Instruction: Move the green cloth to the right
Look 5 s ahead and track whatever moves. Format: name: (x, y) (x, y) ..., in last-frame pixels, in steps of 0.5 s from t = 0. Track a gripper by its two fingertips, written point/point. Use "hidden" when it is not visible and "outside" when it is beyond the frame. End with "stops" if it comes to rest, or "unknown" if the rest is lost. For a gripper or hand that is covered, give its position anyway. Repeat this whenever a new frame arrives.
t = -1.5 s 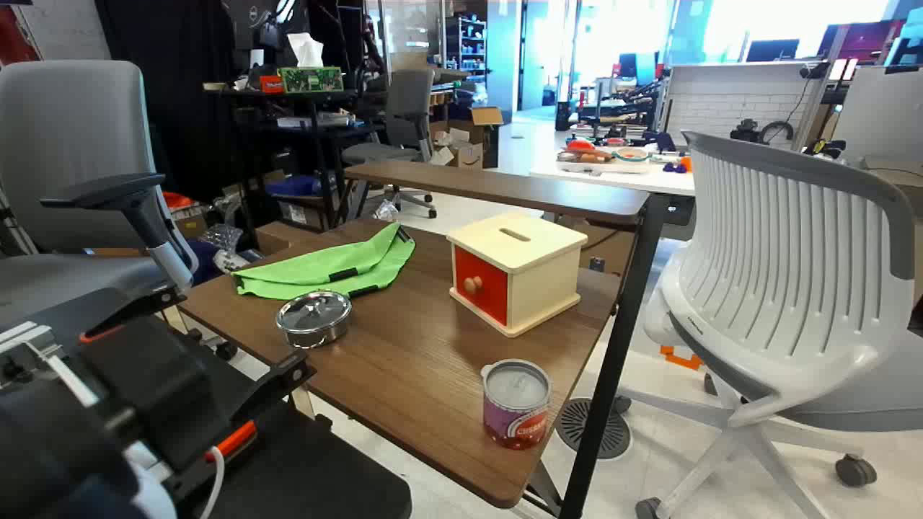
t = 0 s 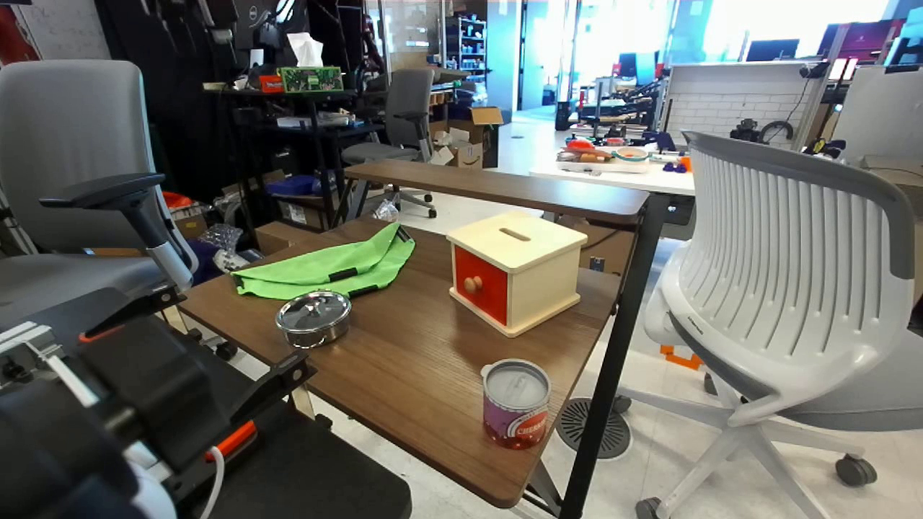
green cloth: (332, 267) (332, 267) (332, 267) (332, 267) (332, 267) (335, 267) (345, 269) (356, 272) (367, 276) (381, 283) (392, 292)
gripper: (228, 63)/(192, 55) (271, 173)/(239, 163) (299, 227)/(270, 215) (322, 249)/(294, 238) (329, 264)/(302, 252) (337, 274)/(311, 262) (342, 276)/(315, 264) (359, 278)/(333, 266) (372, 285)/(346, 272) (389, 292)/(365, 278) (407, 300)/(384, 284)

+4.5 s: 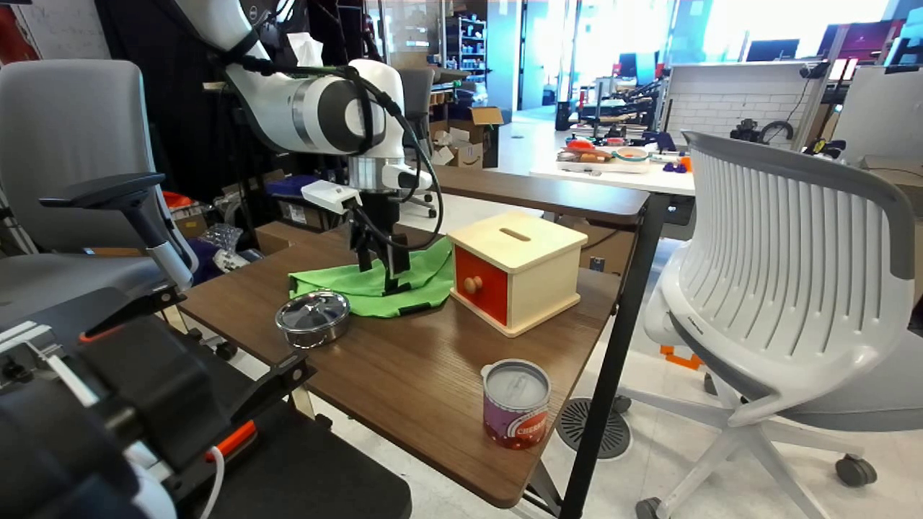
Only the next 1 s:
gripper: (390, 293)/(366, 278) (407, 300)/(385, 284) (414, 295)/(393, 278)

